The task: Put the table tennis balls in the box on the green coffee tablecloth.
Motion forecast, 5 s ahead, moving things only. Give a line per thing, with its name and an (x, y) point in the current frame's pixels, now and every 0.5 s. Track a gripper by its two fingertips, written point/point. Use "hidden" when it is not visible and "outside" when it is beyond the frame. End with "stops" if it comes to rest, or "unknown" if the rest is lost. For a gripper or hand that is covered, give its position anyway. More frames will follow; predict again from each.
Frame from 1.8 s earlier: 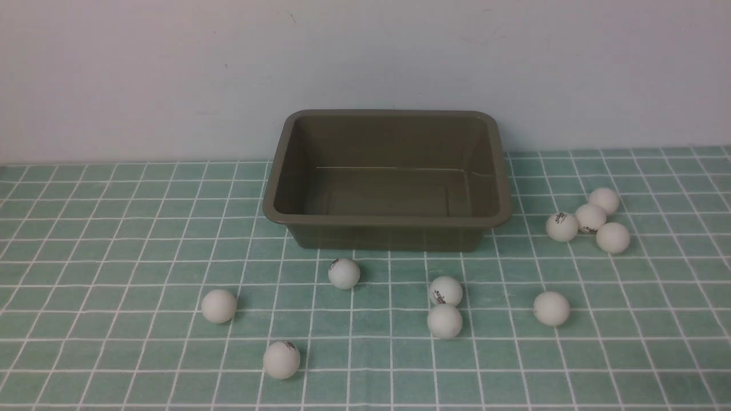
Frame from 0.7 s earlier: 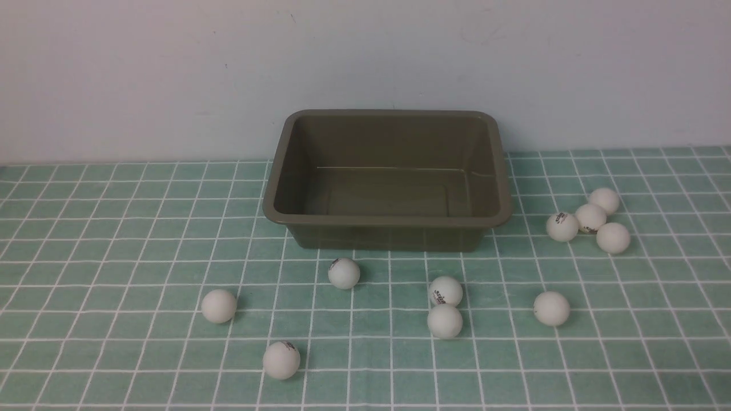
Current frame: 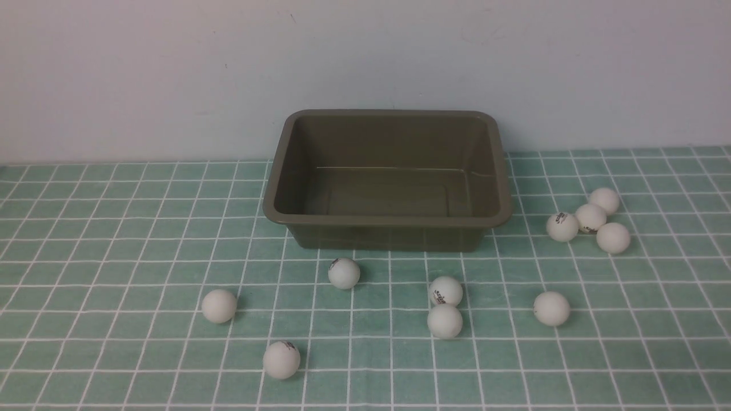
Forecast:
white table tennis ball: (604, 202) (604, 202) (604, 202) (604, 202) (604, 202) (604, 202) (604, 202) (604, 202) (604, 202) (606, 201) (612, 182)
robot's right gripper: outside outside outside outside outside outside (683, 139)/(683, 139) (657, 162)/(665, 163) (624, 168)/(663, 176) (613, 189)/(655, 198) (616, 194)/(645, 200)

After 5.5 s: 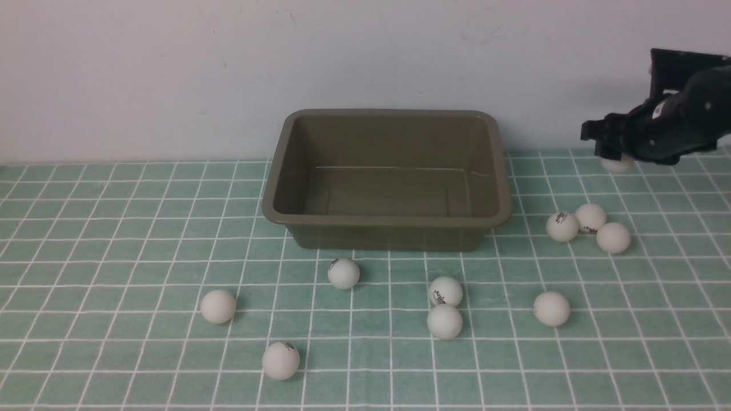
white table tennis ball: (618, 159) (485, 162) (451, 197) (431, 200) (427, 184) (422, 179) (410, 183) (393, 189) (380, 195) (373, 204) (371, 210)
white table tennis ball: (613, 237) (613, 237) (613, 237) (613, 237) (613, 237) (613, 237) (613, 237) (612, 240) (595, 206) (540, 134) (466, 178)
robot's right gripper: (632, 155)/(662, 159) (478, 138)/(506, 132) (445, 179)/(471, 169) (459, 117)/(489, 104) (633, 146)/(671, 134) (626, 212)/(660, 204) (627, 214)/(660, 207) (616, 245)/(647, 239) (630, 253)/(659, 246) (541, 126)/(568, 125) (445, 158)/(469, 153)

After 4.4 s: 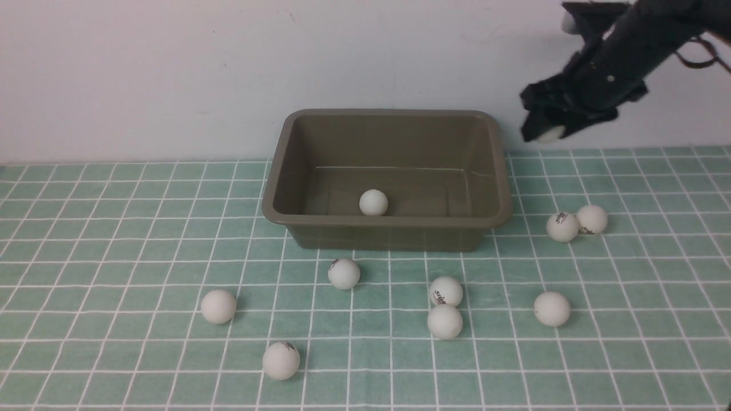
white table tennis ball: (549, 128) (476, 172) (416, 202) (395, 192) stops
white table tennis ball: (592, 219) (596, 221) (598, 222) (597, 221) (597, 221) (597, 221) (601, 221) (587, 176) hidden (424, 205) (425, 193)
robot's right gripper: (582, 148)/(611, 146) (448, 154)/(472, 150) (441, 157)/(472, 151) (612, 65)/(656, 56) (636, 178)/(679, 176) (608, 200)/(646, 199) (608, 226)/(641, 223) (590, 164)/(618, 162) (448, 166)/(472, 158) (457, 161)/(489, 143) (594, 114)/(639, 102)

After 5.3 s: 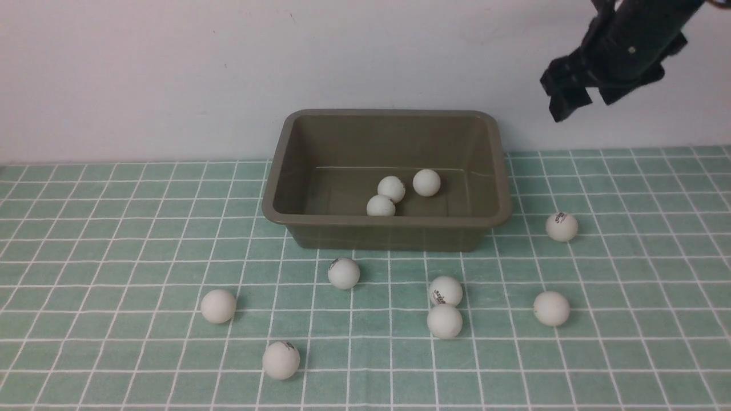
white table tennis ball: (426, 183) (420, 188) (419, 198) (419, 203) (419, 201) (418, 207) (417, 222) stops
white table tennis ball: (562, 226) (562, 226) (564, 226) (543, 177) (468, 148) (419, 163) (421, 169) stops
robot's right gripper: (586, 189)/(627, 182) (568, 227)/(601, 222) (573, 198)/(601, 195) (432, 131)/(455, 125) (426, 173)/(455, 164) (514, 60)/(554, 44) (664, 54)/(721, 37) (607, 231)/(652, 217) (573, 282)/(614, 271) (552, 311)/(590, 302) (552, 298)/(580, 291)

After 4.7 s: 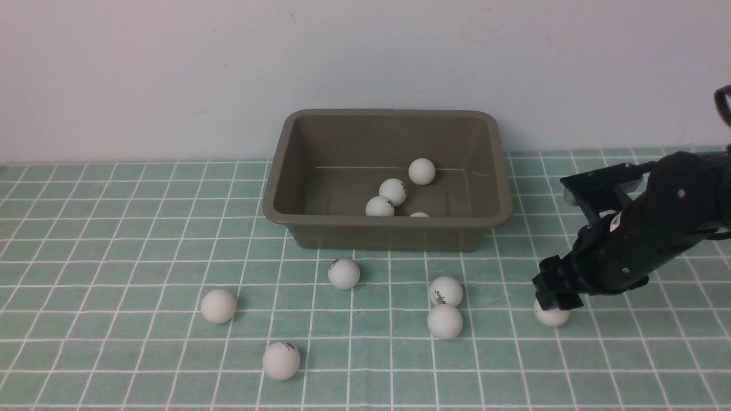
white table tennis ball: (552, 308) (553, 296) (514, 265) (466, 229) (418, 193) (412, 188) (411, 189) (414, 191) stops
robot's right gripper: (553, 314)/(585, 307) (546, 234)/(574, 230) (469, 155)/(495, 150) (453, 160)/(489, 151) (480, 88)/(522, 78) outside (512, 258)/(555, 249) (456, 306)/(494, 292) (457, 311)/(494, 297) (444, 316)/(479, 301) (450, 327)/(479, 314)

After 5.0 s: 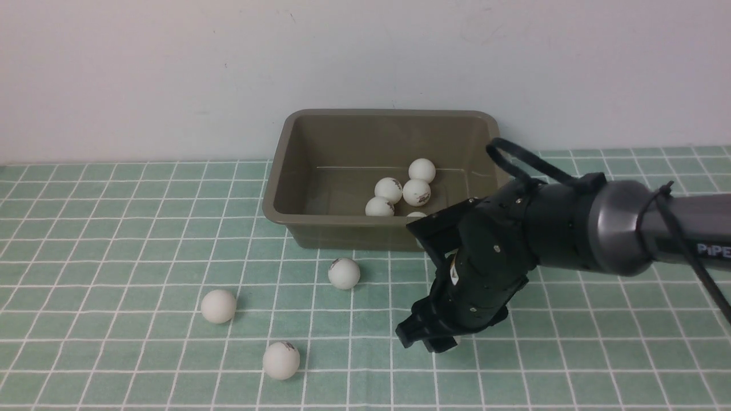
white table tennis ball: hidden hidden hidden (455, 184) (453, 167) (450, 172) (451, 175) (458, 167) stops
robot's right gripper: (450, 327)/(479, 314) (413, 193)/(441, 177) (451, 161)/(477, 146) (455, 156)/(486, 137) (474, 133)/(512, 118) (505, 276)/(537, 261) (454, 282)/(481, 264) (455, 282)/(481, 263) (452, 274)/(478, 256) (453, 297)/(478, 279) (449, 264)/(476, 248)

